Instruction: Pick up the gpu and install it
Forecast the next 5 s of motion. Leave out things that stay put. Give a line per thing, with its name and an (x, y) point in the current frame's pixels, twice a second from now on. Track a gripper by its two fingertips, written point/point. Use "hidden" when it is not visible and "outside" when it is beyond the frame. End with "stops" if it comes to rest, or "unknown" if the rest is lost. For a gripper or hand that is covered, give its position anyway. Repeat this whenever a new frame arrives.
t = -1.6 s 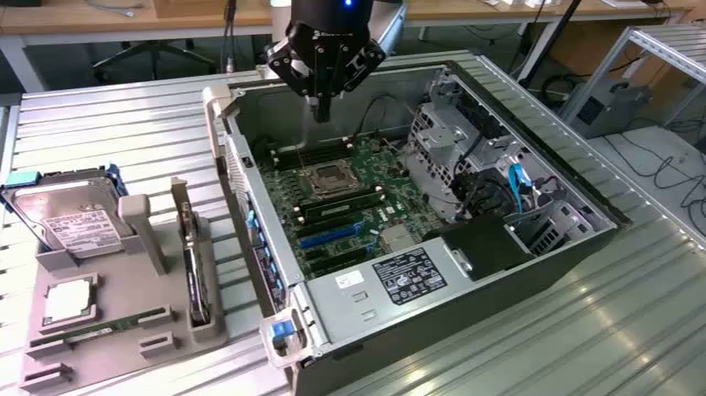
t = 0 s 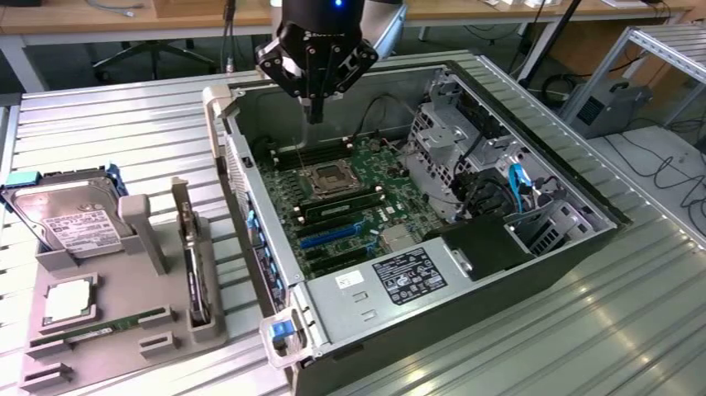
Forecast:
black robot gripper: (316, 122)/(314, 120) (314, 123)/(313, 120) (312, 123)/(311, 121) (311, 124)/(309, 122) (309, 124)/(308, 122) (307, 124)/(306, 122) (306, 124)/(305, 122) stops

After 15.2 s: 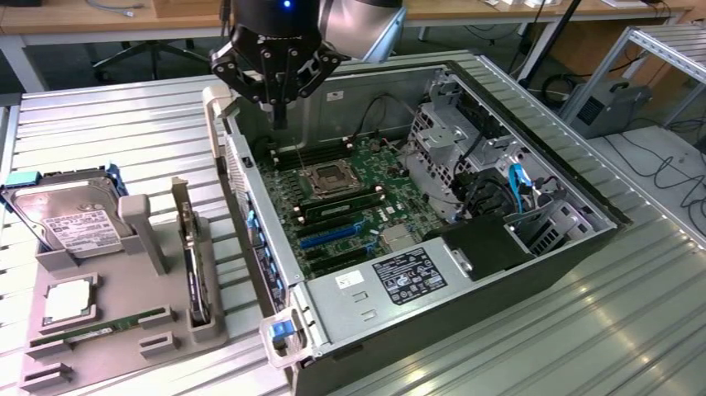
black robot gripper: (280, 129)/(279, 126) (279, 129)/(278, 126) (278, 129)/(276, 127) (277, 130)/(275, 128) (275, 130)/(274, 128) (273, 130)/(272, 128) (270, 130)/(269, 128) (268, 131)/(266, 128) (265, 131)/(264, 129) (261, 132)/(260, 129) (257, 132)/(256, 130)

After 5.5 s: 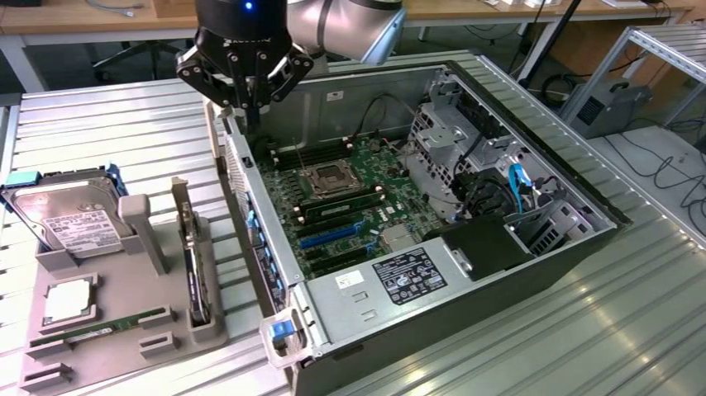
black robot gripper: (254, 133)/(253, 131) (251, 134)/(250, 131) (249, 134)/(248, 132) (247, 134)/(246, 132) (245, 135)/(244, 133) (243, 135)/(241, 133) (240, 136)/(238, 134) (236, 136)/(235, 134) (231, 137)/(230, 135) (225, 138)/(225, 136) (220, 139)/(220, 137)

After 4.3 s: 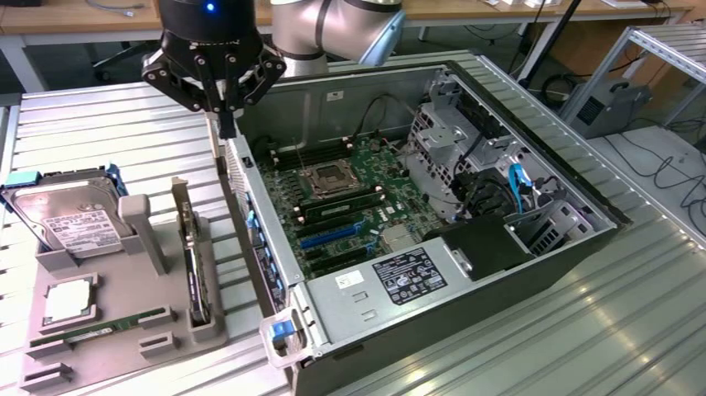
black robot gripper: (227, 137)/(227, 135) (222, 139)/(222, 137) (216, 140)/(216, 138) (212, 141)/(212, 138) (210, 142)/(210, 140) (210, 144)/(210, 142) (211, 146)/(211, 143) (211, 148)/(211, 146) (212, 150)/(212, 148) stops

